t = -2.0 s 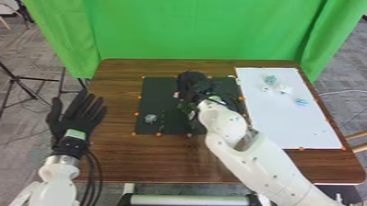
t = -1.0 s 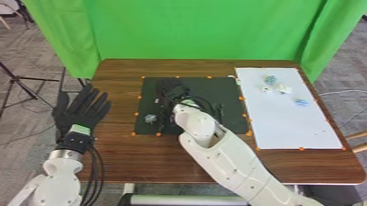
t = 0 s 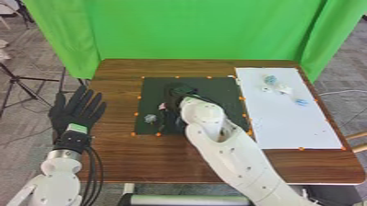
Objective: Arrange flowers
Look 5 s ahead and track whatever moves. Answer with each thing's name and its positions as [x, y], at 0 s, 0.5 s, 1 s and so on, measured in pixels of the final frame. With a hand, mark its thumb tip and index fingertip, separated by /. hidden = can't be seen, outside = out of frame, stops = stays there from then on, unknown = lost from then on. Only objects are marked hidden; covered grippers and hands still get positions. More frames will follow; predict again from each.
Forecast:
light blue flower head: [301, 102] [301, 102] hidden hidden hidden hidden hidden [186, 92] [183, 95] [183, 99] [185, 103]
left hand: [60, 94]/[84, 86] [59, 92]/[88, 83] [47, 97]/[77, 87] [41, 100]/[69, 92] [41, 101]/[70, 92] [42, 100]/[72, 91] [52, 98]/[82, 90] [59, 96]/[88, 89] stops
right hand: [169, 109]/[166, 102] [229, 101]/[226, 79] [278, 106]/[277, 84] [289, 116]/[291, 99] [295, 113]/[294, 103] [292, 107]/[288, 102] [229, 100]/[226, 94] [190, 96]/[187, 90] [186, 98]/[184, 92] [186, 102]/[183, 97] [197, 108]/[193, 91]

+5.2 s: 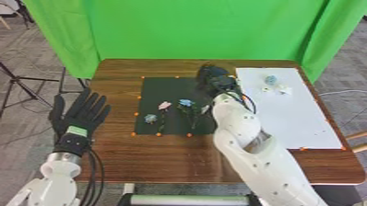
small white flower head: [267, 89] hidden hidden hidden [226, 84] [199, 96] [199, 102] [201, 105] [200, 106] stops
right hand: [204, 110]/[199, 86] [260, 110]/[261, 89] [259, 112]/[261, 93] [259, 114]/[261, 97] [230, 88]/[225, 81] [203, 98]/[198, 93] [203, 104]/[199, 98] [213, 108]/[209, 100] [233, 110]/[229, 95] [253, 112]/[249, 90] [267, 113]/[264, 90]

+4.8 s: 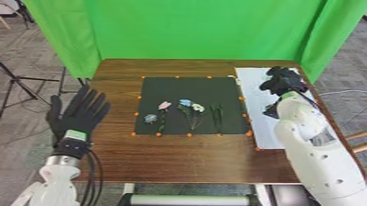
large white flower head: hidden hidden hidden hidden [231, 83] [223, 93] [218, 101] [219, 103] [218, 103] [219, 105] [220, 106]
right hand: [264, 113]/[261, 88] [272, 114]/[270, 93] [279, 115]/[279, 98] [274, 114]/[275, 95] [236, 86]/[231, 81] [226, 96]/[222, 91] [220, 103]/[217, 98] [221, 105]/[217, 100] [221, 105]/[216, 99] [224, 106]/[218, 101] [234, 108]/[222, 93]

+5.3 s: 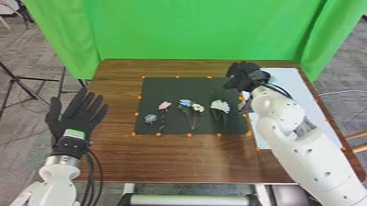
round teal flower head: [271, 80] hidden hidden hidden hidden hidden [236, 121] stops
left hand: [56, 98]/[84, 88] [61, 97]/[90, 88] [63, 95]/[92, 85] [58, 95]/[88, 85] [54, 95]/[84, 85] [55, 95]/[84, 84] [58, 94]/[87, 84] [57, 94]/[86, 85] [49, 95]/[80, 85] [41, 97]/[73, 85] [28, 100]/[60, 87]
right hand: [240, 110]/[225, 86] [264, 102]/[253, 80] [270, 106]/[263, 88] [265, 104]/[258, 91] [259, 103]/[253, 95] [250, 112]/[244, 106] [239, 126]/[234, 117] [241, 124]/[234, 112] [252, 106]/[248, 90] [263, 89]/[262, 68] [250, 94]/[254, 77]

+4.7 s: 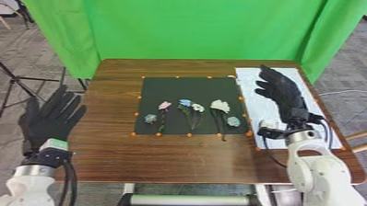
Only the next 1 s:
left hand: [33, 98]/[64, 86] [25, 101]/[58, 87] [37, 94]/[68, 82]
right hand: [256, 90]/[260, 74] [247, 97]/[250, 80] [260, 108]/[264, 91]

